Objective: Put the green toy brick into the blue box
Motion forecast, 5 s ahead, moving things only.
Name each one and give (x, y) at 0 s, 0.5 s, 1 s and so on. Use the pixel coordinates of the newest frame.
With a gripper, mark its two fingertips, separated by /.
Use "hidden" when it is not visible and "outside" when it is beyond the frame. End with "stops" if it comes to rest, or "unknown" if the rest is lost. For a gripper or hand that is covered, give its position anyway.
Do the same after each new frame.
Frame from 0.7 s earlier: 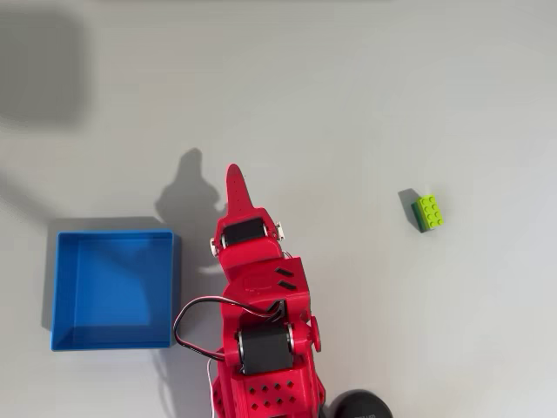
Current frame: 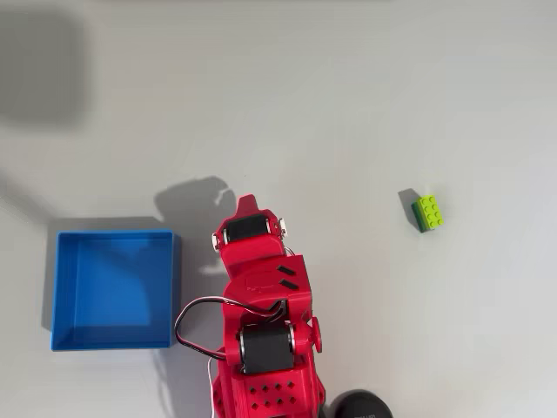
red robot gripper: (246, 197)/(248, 205) (246, 197)/(248, 205) (250, 198)/(252, 206) (269, 206)/(270, 215) (371, 217)/(359, 246) (438, 216)/(414, 247) (437, 208)/(413, 239) (434, 207)/(413, 231) (432, 208)/(417, 224) (370, 209)/(363, 223) (267, 211)/(268, 225)

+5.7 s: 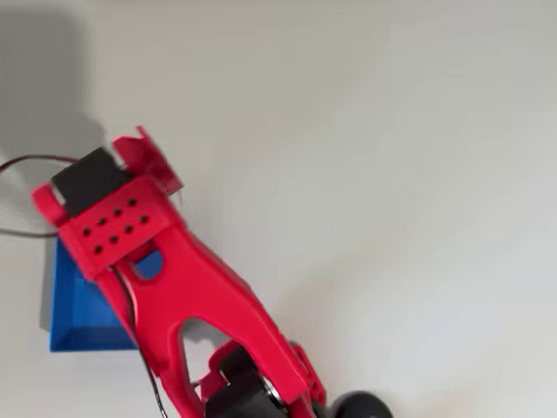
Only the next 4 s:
red robot gripper: (124, 214)/(136, 229) (113, 251)/(128, 264) (108, 274)/(128, 289) (111, 262)/(137, 281) (151, 208)/(167, 235) (263, 176)/(265, 206) (268, 203)/(269, 222) (265, 210)/(266, 223) (262, 217)/(263, 225)

